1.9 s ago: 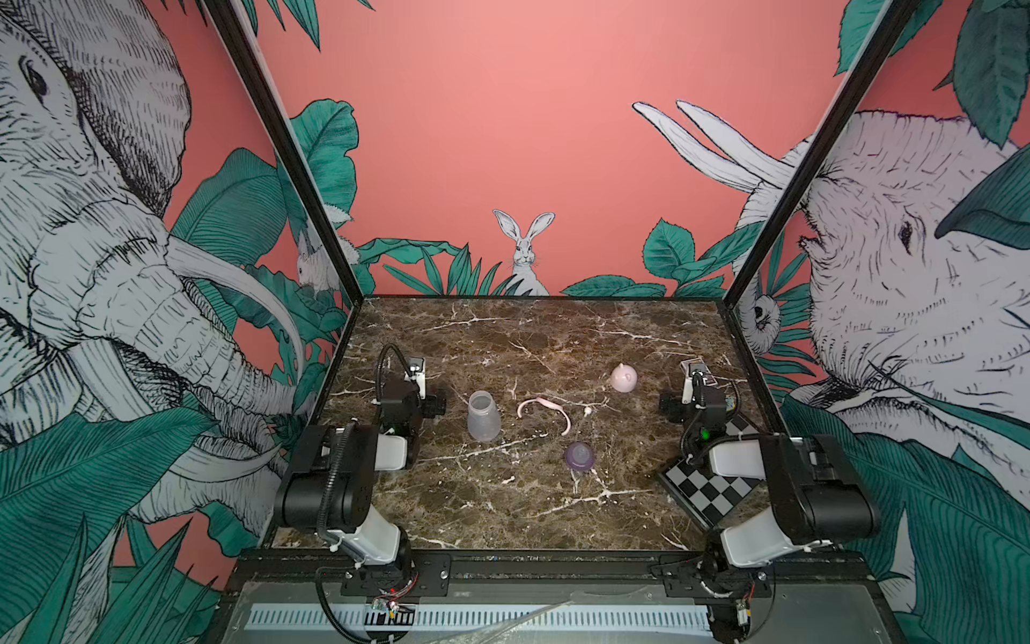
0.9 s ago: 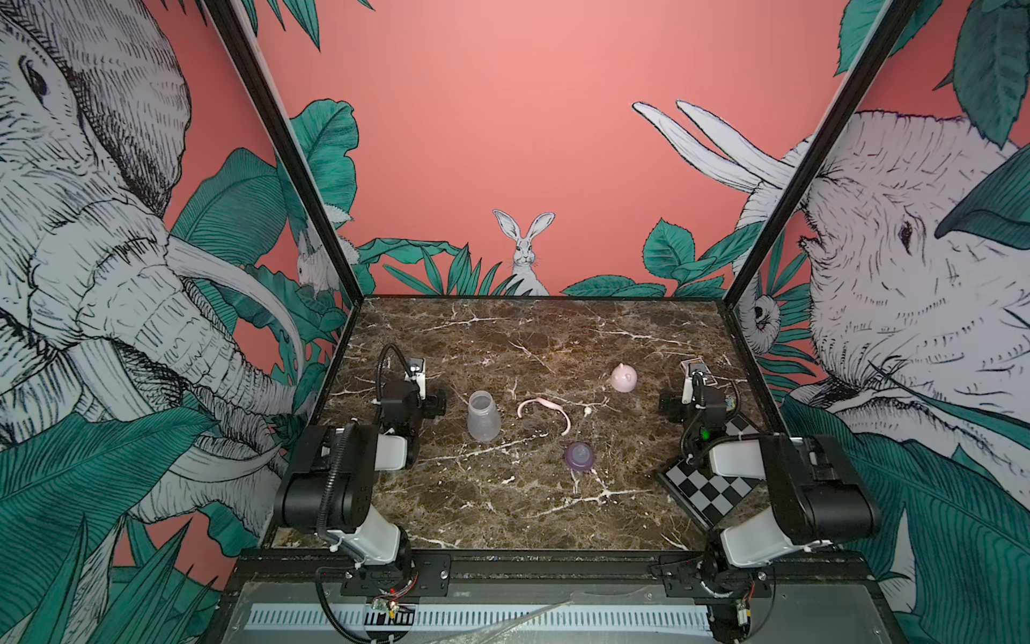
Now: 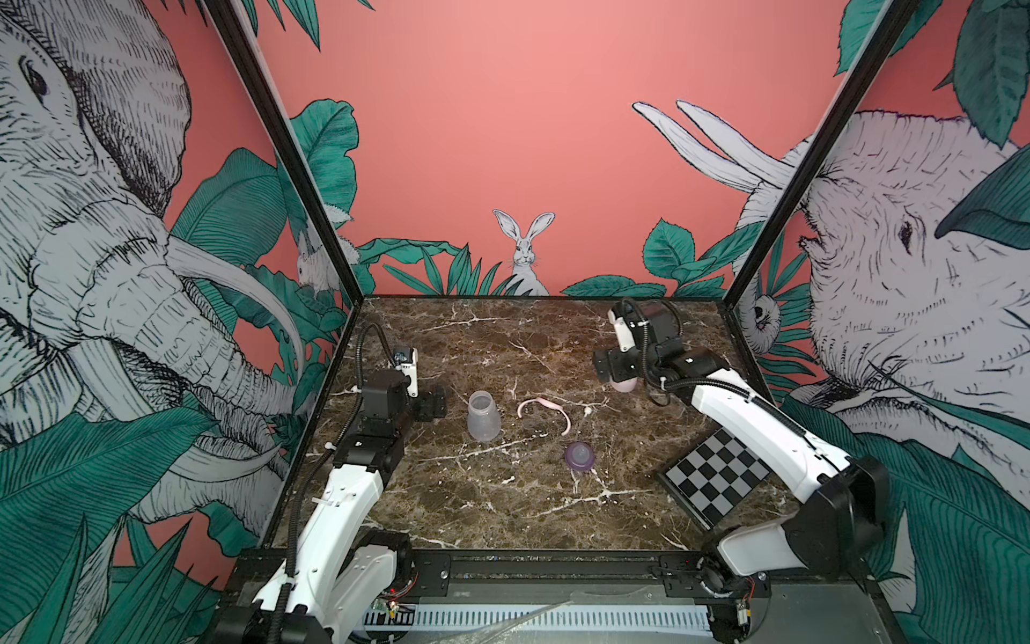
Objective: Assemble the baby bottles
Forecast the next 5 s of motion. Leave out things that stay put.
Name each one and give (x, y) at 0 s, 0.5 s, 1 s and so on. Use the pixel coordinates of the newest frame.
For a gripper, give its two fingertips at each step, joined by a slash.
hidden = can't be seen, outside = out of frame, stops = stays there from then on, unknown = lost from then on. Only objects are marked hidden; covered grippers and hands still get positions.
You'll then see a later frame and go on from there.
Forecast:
clear baby bottle body: (483, 417) (483, 417) (483, 417) (484, 417) (498, 412) (524, 386) (528, 377) stops
robot's left gripper: (402, 382)/(444, 383) (383, 397)/(426, 390) (380, 405)/(421, 394) (382, 405)/(423, 397) (395, 403)/(435, 398) (446, 390)/(482, 400) (497, 387)/(523, 412) (509, 381)/(533, 408) stops
robot's right gripper: (596, 358)/(633, 349) (505, 394)/(535, 370) (462, 408)/(488, 381) (467, 416)/(488, 395) (476, 411)/(492, 398) (527, 367)/(543, 362) (528, 363)/(541, 363) (528, 362)/(538, 364) (528, 366)/(539, 368) (529, 366)/(540, 368) (563, 349)/(587, 350)

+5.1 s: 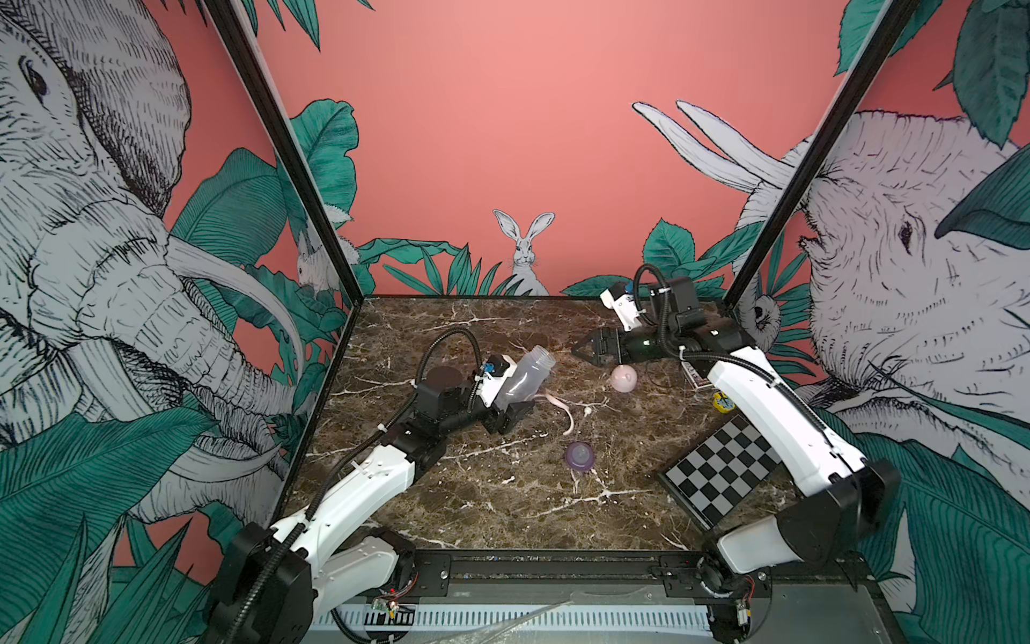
clear baby bottle body: (526, 378) (519, 381) (515, 385) (509, 390) (509, 391) (514, 391) (524, 388) (531, 389) (541, 394) (545, 389) (536, 394)
purple nipple collar with straw: (579, 456) (579, 456) (579, 456) (579, 456) (579, 456) (585, 428) (603, 382) (603, 339) (595, 315) (593, 328) (605, 379)
robot's left gripper: (512, 378)/(533, 402) (505, 382)/(527, 406) (500, 384)/(523, 409) (496, 389)/(519, 413) (496, 388)/(519, 412) (501, 392)/(523, 415) (512, 386)/(533, 410) (523, 385)/(543, 410) (533, 391)/(552, 416) (539, 384)/(559, 409) (524, 394)/(545, 418)
robot's right gripper: (571, 350)/(596, 350) (589, 429)/(623, 422) (569, 459)/(602, 443) (564, 463)/(589, 451) (565, 463)/(588, 453) (572, 441)/(595, 432) (589, 377)/(612, 369) (593, 337)/(615, 331) (581, 313)/(601, 310) (577, 326)/(597, 324) (594, 369)/(615, 367)

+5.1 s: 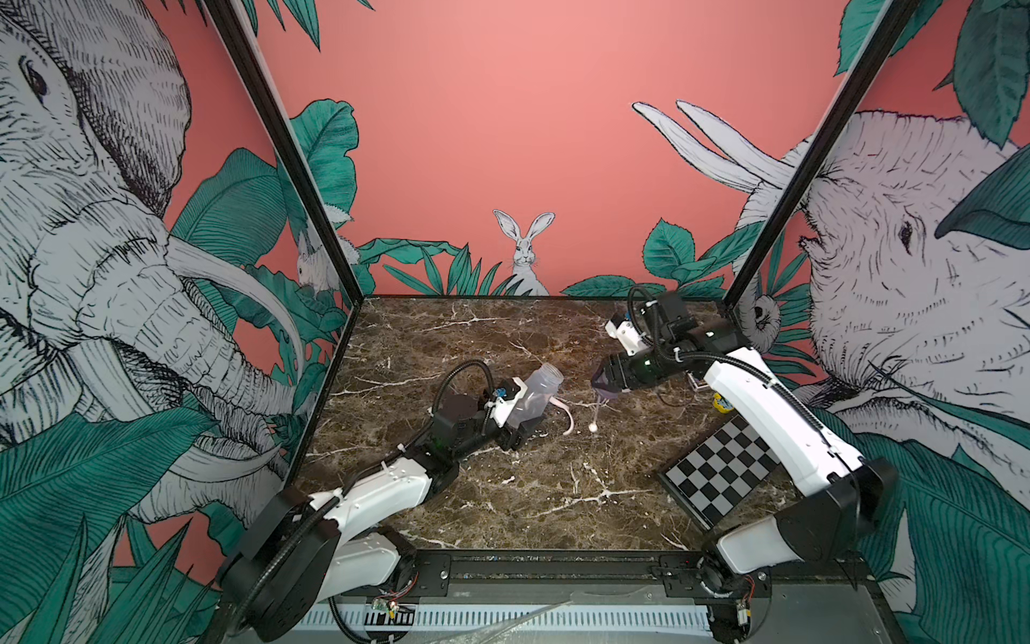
clear baby bottle body: (534, 394) (523, 399) (517, 401) (512, 404) (509, 404) (508, 405) (509, 405) (516, 403) (526, 394) stops
pink handle ring: (546, 409) (546, 409) (546, 409) (546, 409) (546, 409) (549, 406) (554, 392) (564, 362) (550, 355) (540, 361) (536, 361)
purple nipple collar with straw: (607, 386) (612, 422) (615, 431) (619, 440) stops
robot's left gripper: (522, 393)/(543, 417) (508, 395)/(531, 420) (502, 398)/(525, 423) (497, 397)/(521, 421) (494, 400)/(518, 423) (493, 401)/(517, 424) (492, 401)/(516, 424) (503, 403)/(525, 425) (515, 392)/(537, 413) (519, 387)/(541, 407) (519, 379)/(543, 399)
robot's right gripper: (593, 380)/(614, 379) (595, 419)/(617, 417) (598, 428)/(625, 424) (572, 401)/(596, 396) (561, 422)/(578, 419) (553, 416)/(564, 414) (562, 417)/(565, 417) (576, 378)/(578, 377) (571, 371)/(575, 369) (569, 371)/(572, 369) (559, 373)/(564, 370)

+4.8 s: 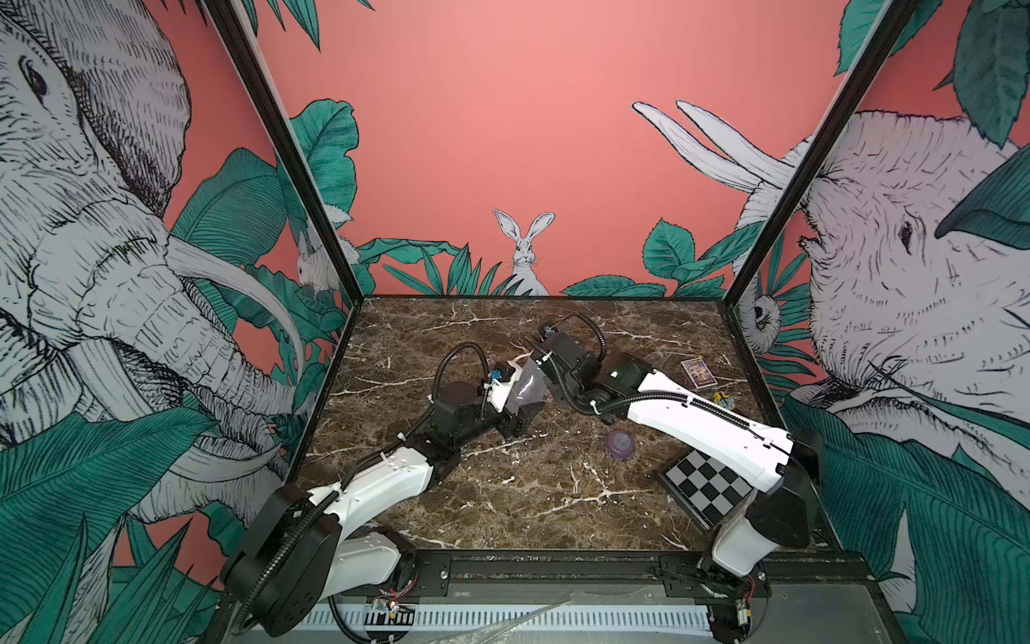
purple nipple collar with straw: (620, 443) (620, 443) (620, 443) hidden (620, 443) (620, 443) (620, 443) (620, 443) (620, 443) (622, 432) (624, 396)
robot's right gripper: (564, 372)/(568, 370) (555, 373)/(561, 370) (557, 371)/(562, 368) (549, 373)/(558, 366) (547, 381)/(577, 359) (601, 387)/(640, 370) (610, 435)/(646, 423) (602, 448)/(635, 439) (603, 447)/(630, 441) (612, 444)/(636, 439) (612, 396)/(638, 391)

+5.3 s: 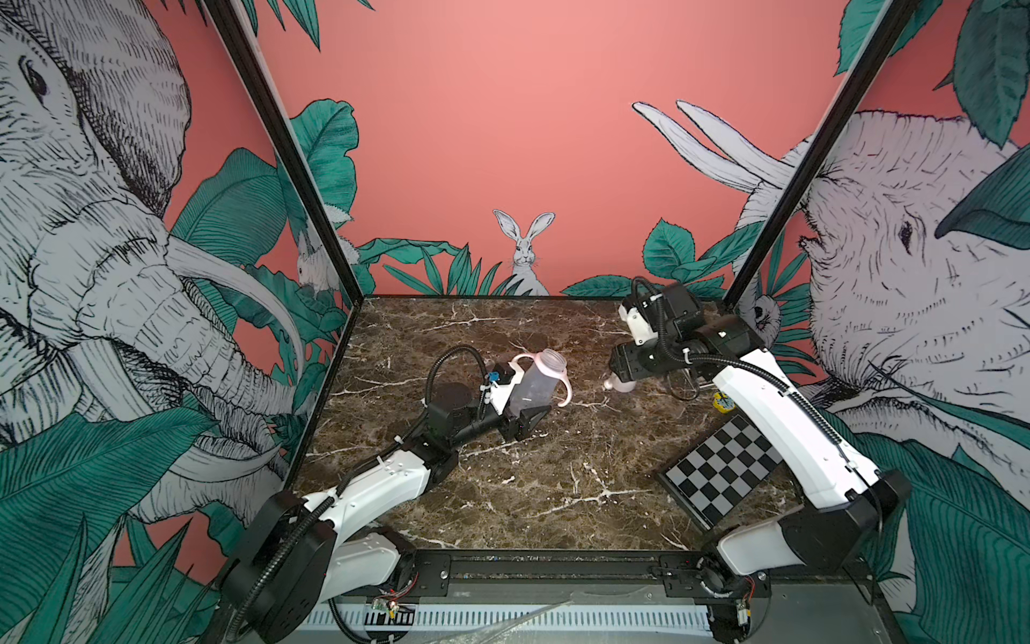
clear baby bottle body: (536, 383) (540, 386) (551, 376) (560, 375) (564, 374) (566, 374) (567, 376) (565, 383) (558, 390) (553, 396) (551, 397)
pink handle ring: (542, 372) (548, 375) (558, 366) (566, 365) (571, 363) (573, 362) (576, 365) (574, 371) (567, 378) (561, 383) (559, 385)
purple nipple collar with straw: (624, 367) (615, 323) (607, 309) (603, 306) (601, 308) (599, 313) (597, 327) (592, 343) (586, 360) (580, 374) (577, 374)
robot's left gripper: (530, 384)/(549, 407) (535, 386)/(553, 409) (544, 378)/(562, 401) (555, 377)/(572, 400) (558, 375)/(575, 398) (562, 374)/(579, 398) (560, 368)/(577, 394) (556, 380)/(573, 409) (550, 385)/(567, 415) (544, 386)/(562, 416) (540, 387)/(559, 416)
robot's right gripper: (611, 364)/(637, 359) (600, 315)/(626, 310) (591, 307)/(615, 302) (586, 307)/(608, 303) (583, 308)/(606, 304) (584, 305)/(606, 301) (581, 326)/(602, 321) (575, 350)/(594, 345) (568, 372)/(586, 366) (562, 372)/(579, 366) (559, 374)/(576, 369)

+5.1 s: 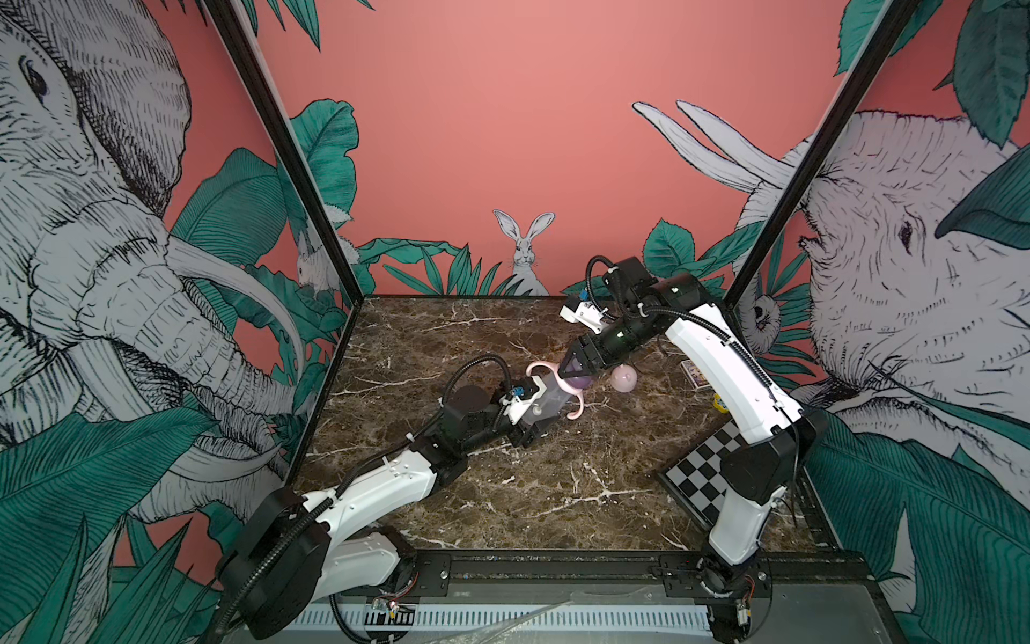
robot's right gripper: (559, 374)/(576, 370) (558, 371)/(572, 369) (552, 371)/(568, 377) (547, 358)/(560, 375) (548, 344)/(567, 363) (556, 359)/(580, 368) (567, 373)/(587, 365) stops

